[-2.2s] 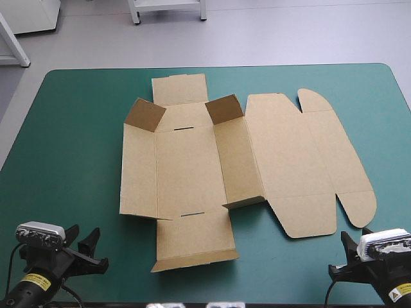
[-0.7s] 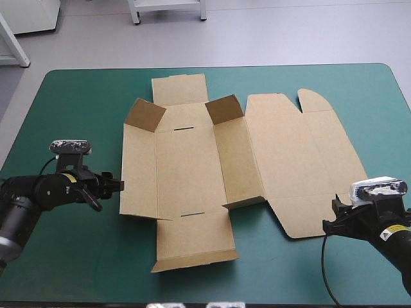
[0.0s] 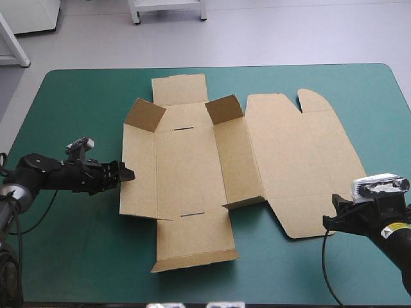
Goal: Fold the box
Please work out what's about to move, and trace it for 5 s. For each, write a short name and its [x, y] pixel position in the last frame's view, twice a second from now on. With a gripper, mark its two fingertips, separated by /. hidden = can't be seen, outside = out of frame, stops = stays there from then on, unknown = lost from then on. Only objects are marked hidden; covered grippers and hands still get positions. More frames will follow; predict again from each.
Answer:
brown cardboard box: [238, 171] [238, 171] [243, 171] [229, 181] [207, 188] [184, 191] [184, 201] stops
left gripper: [134, 175]/[122, 185] [150, 166]/[135, 178] [149, 165]/[143, 170] [135, 147]/[132, 150] [140, 127]/[139, 131] [158, 112]/[158, 115] [166, 124]/[166, 128] [169, 122]/[169, 126] [171, 120]/[171, 124] stops
right gripper: [334, 196]/[356, 195] [334, 196]/[356, 195] [334, 196]/[356, 195] [333, 196]/[355, 196] [332, 196]/[354, 195] [329, 196]/[351, 194] [318, 197]/[338, 193] [315, 174]/[328, 162] [310, 149]/[318, 129] [293, 116]/[298, 97] [275, 91]/[276, 74]

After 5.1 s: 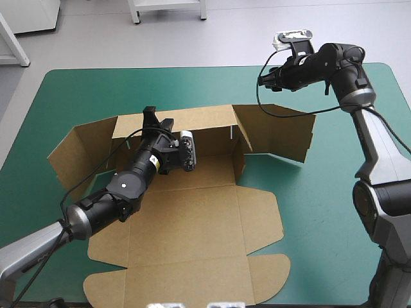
brown cardboard box: [183, 201] [183, 202] [180, 202] [176, 204] [174, 205] [173, 205] [172, 205] [172, 204] [172, 203] [174, 203] [179, 204]
left gripper: [171, 120]/[171, 124] [171, 120]/[171, 124] [171, 120]/[171, 124] [170, 119]/[170, 123] [170, 119]/[170, 123] [169, 119]/[169, 123] [169, 118]/[169, 122] [168, 118]/[168, 122] [166, 118]/[166, 122] [167, 115]/[167, 121] [170, 110]/[170, 120]
right gripper: [272, 88]/[273, 71] [268, 102]/[272, 86] [264, 113]/[269, 97] [256, 135]/[266, 120] [243, 164]/[262, 139] [228, 168]/[248, 141] [219, 167]/[239, 140] [211, 159]/[232, 136] [207, 146]/[230, 132] [211, 139]/[230, 130] [219, 133]/[231, 129]

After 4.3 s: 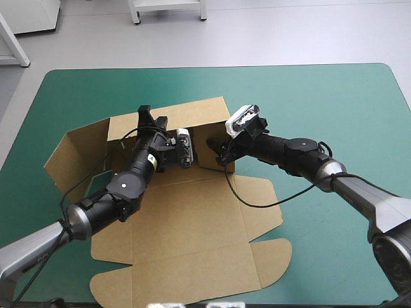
brown cardboard box: [172, 202] [177, 204] [181, 205] [200, 216] [207, 213] [224, 191] [243, 186] [245, 183] [242, 180] [239, 178] [239, 176]
left gripper: [166, 117]/[166, 121] [169, 112]/[169, 121] [172, 107]/[172, 120] [185, 110]/[185, 138] [146, 89]/[171, 111] [60, 103]/[68, 118] [64, 127]/[67, 145] [71, 134]/[72, 154] [74, 136]/[74, 158] [76, 139]/[76, 160] [78, 139]/[78, 160]
right gripper: [207, 142]/[230, 130] [215, 136]/[231, 129] [223, 130]/[231, 128] [221, 132]/[228, 129] [226, 128]/[232, 126] [259, 116]/[264, 113] [274, 108]/[279, 106] [276, 107]/[288, 104] [276, 107]/[297, 104] [275, 109]/[303, 104] [267, 115]/[295, 110]

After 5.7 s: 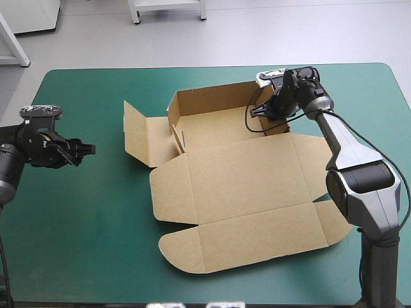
brown cardboard box: [239, 177] [242, 176] [253, 162] [255, 141] [257, 139] [260, 140] [264, 142] [263, 145] [256, 148] stops
left gripper: [79, 140]/[79, 160] [79, 139]/[79, 160] [81, 131]/[83, 152] [113, 121]/[120, 131] [143, 111]/[145, 119] [167, 102]/[163, 112] [191, 92]/[182, 103] [206, 89]/[193, 98] [208, 92]/[192, 97] [206, 89]/[190, 95] [207, 86]/[191, 92]
right gripper: [269, 118]/[284, 116] [275, 116]/[281, 115] [289, 97]/[295, 96] [306, 78]/[311, 76] [308, 74]/[313, 73] [307, 75]/[313, 73] [307, 77]/[312, 75] [304, 79]/[309, 78] [297, 83]/[302, 82] stops

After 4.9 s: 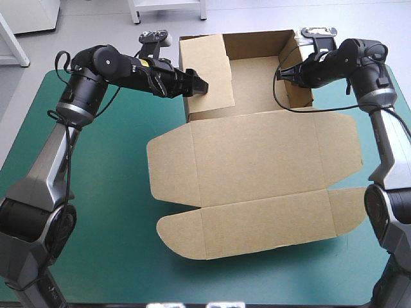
brown cardboard box: [252, 148] [253, 147] [253, 146] [258, 149] [278, 157] [276, 157] [253, 145] [245, 143] [242, 146] [245, 159] [240, 171]
left gripper: [207, 88]/[191, 94] [205, 81]/[190, 88] [200, 70]/[186, 80] [206, 73]/[190, 85] [217, 94]/[198, 99] [211, 105]/[194, 108] [202, 94]/[184, 97] [193, 97]/[175, 100] [185, 102]/[170, 103] [182, 109]/[173, 110] [184, 120]/[175, 119]
right gripper: [296, 83]/[301, 82] [297, 83]/[302, 82] [296, 83]/[301, 82] [298, 86]/[303, 84] [303, 87]/[308, 85] [298, 84]/[303, 83] [288, 79]/[293, 78] [282, 80]/[287, 78] [279, 84]/[284, 83] [281, 96]/[286, 94] [278, 111]/[284, 109]

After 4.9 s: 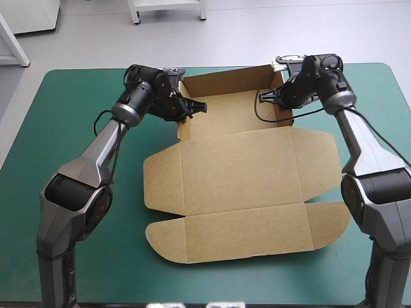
brown cardboard box: [243, 169] [230, 180] [228, 179] [228, 179] [227, 178] [227, 177] [227, 176] [227, 176] [227, 174] [236, 177] [270, 175]
left gripper: [184, 118]/[176, 118] [182, 124]/[173, 124] [184, 124]/[173, 123] [191, 121]/[166, 119] [184, 113]/[151, 110] [166, 102]/[133, 99] [132, 98]/[125, 122] [73, 162]/[95, 179] [46, 197]/[81, 212] [45, 202]/[80, 217] [45, 202]/[80, 217]
right gripper: [280, 107]/[285, 106] [273, 122]/[278, 122] [272, 123]/[279, 123] [267, 122]/[287, 121] [271, 111]/[298, 109] [282, 94]/[309, 91] [290, 87]/[316, 82] [275, 102]/[303, 98] [262, 116]/[291, 113] [268, 120]/[283, 118] [303, 116]/[309, 115]

